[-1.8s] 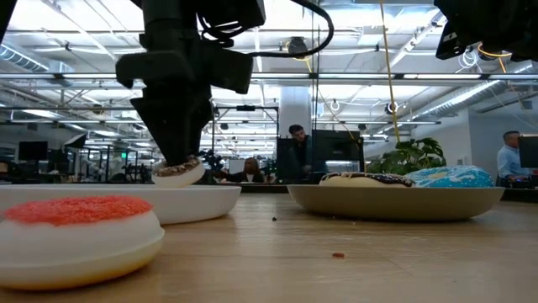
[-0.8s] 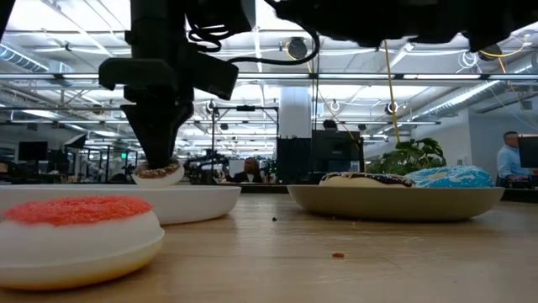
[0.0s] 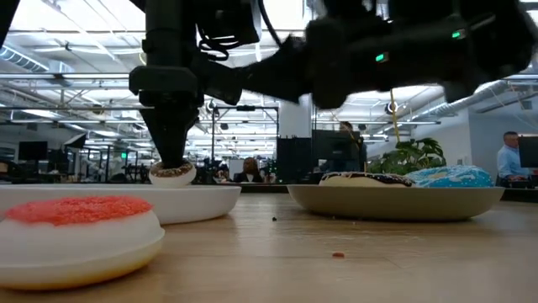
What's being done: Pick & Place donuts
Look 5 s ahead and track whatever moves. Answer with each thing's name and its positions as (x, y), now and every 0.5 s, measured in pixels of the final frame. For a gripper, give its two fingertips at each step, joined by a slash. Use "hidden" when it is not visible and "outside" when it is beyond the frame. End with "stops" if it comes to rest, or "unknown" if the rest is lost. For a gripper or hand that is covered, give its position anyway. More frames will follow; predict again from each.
chocolate sprinkled donut: (172, 174) (170, 167) (192, 135) (194, 136) (187, 156) (177, 181) (171, 192) (167, 197) stops
robot's left gripper: (175, 175)/(174, 176) (169, 173)/(167, 173) (200, 141)/(199, 138) (202, 135)/(200, 132) (181, 175)/(178, 173) (186, 180)/(184, 178) (178, 200)/(174, 200) (185, 196)/(176, 197) (180, 178)/(169, 177) (164, 80)/(152, 64) (139, 59)/(126, 48)
robot's right gripper: (239, 76)/(239, 76) (225, 108)/(225, 108) (222, 94)/(222, 94) (220, 119)/(220, 119) (220, 122)/(220, 122) (208, 155)/(208, 155) (206, 167)/(206, 167) (200, 168)/(200, 168) (199, 164)/(199, 164) (260, 49)/(260, 49) (380, 5)/(380, 5)

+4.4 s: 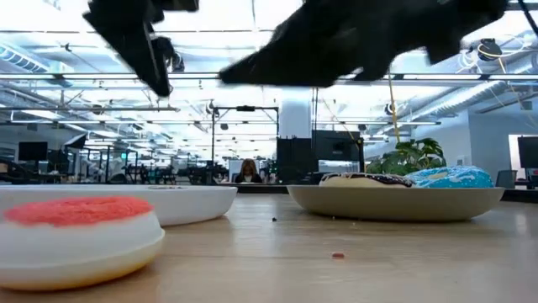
robot's left gripper: (172, 98)/(160, 84) (141, 60)/(126, 46) (134, 20)/(133, 20) outside (119, 34)/(118, 33) (95, 6)/(93, 4) outside outside outside outside outside
robot's right gripper: (234, 76)/(234, 76) (366, 7)/(366, 7) outside outside outside stops

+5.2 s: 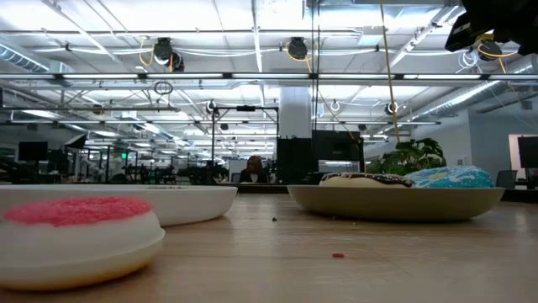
white sprinkled donut: hidden hidden hidden (93, 104) (80, 126) (59, 163) (55, 188) (60, 196) stops
robot's left gripper: outside outside outside (78, 79)/(76, 78) (90, 120)/(88, 120) (69, 166)/(66, 167) (49, 203)/(31, 205) (99, 170)/(50, 165) (97, 105)/(57, 90) (57, 47)/(55, 45) (79, 25)/(76, 24)

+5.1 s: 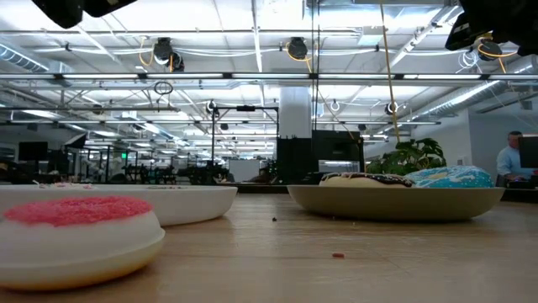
pink-red frosted donut: (74, 242) (74, 242) (74, 242) (74, 242) (74, 242) (72, 243) (69, 245) (71, 245) (86, 240) (157, 126) (145, 153)
robot's left gripper: (83, 27)/(79, 24) outside (223, 77)/(222, 77) (186, 85)/(173, 80) (221, 133)/(142, 116) (194, 169)/(113, 162) (185, 221)/(77, 232) (154, 228)/(91, 234) (127, 244)/(118, 244) (192, 125)/(187, 124) (169, 103)/(167, 103)

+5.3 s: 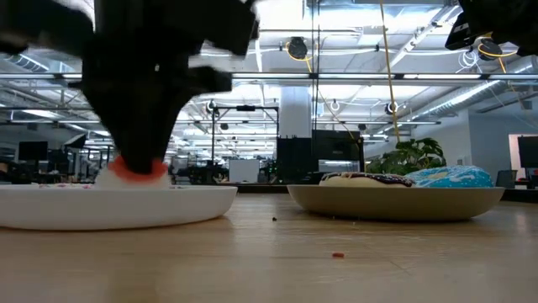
pink-red frosted donut: (133, 179) (123, 198) (119, 201) stops
robot's left gripper: (152, 178)/(149, 178) (143, 202)/(124, 204) (165, 155)/(129, 152) outside outside outside outside outside (85, 5)/(81, 2) outside outside

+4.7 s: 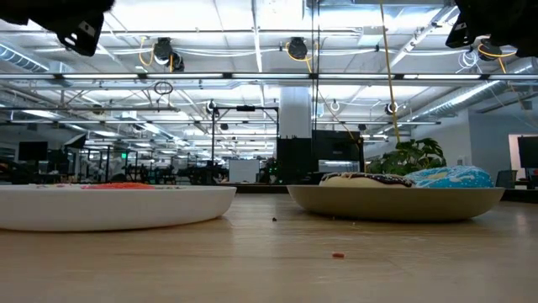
robot's left gripper: outside (127, 2)/(127, 1) outside outside (103, 12)/outside outside outside outside outside outside (49, 28)/(46, 26)

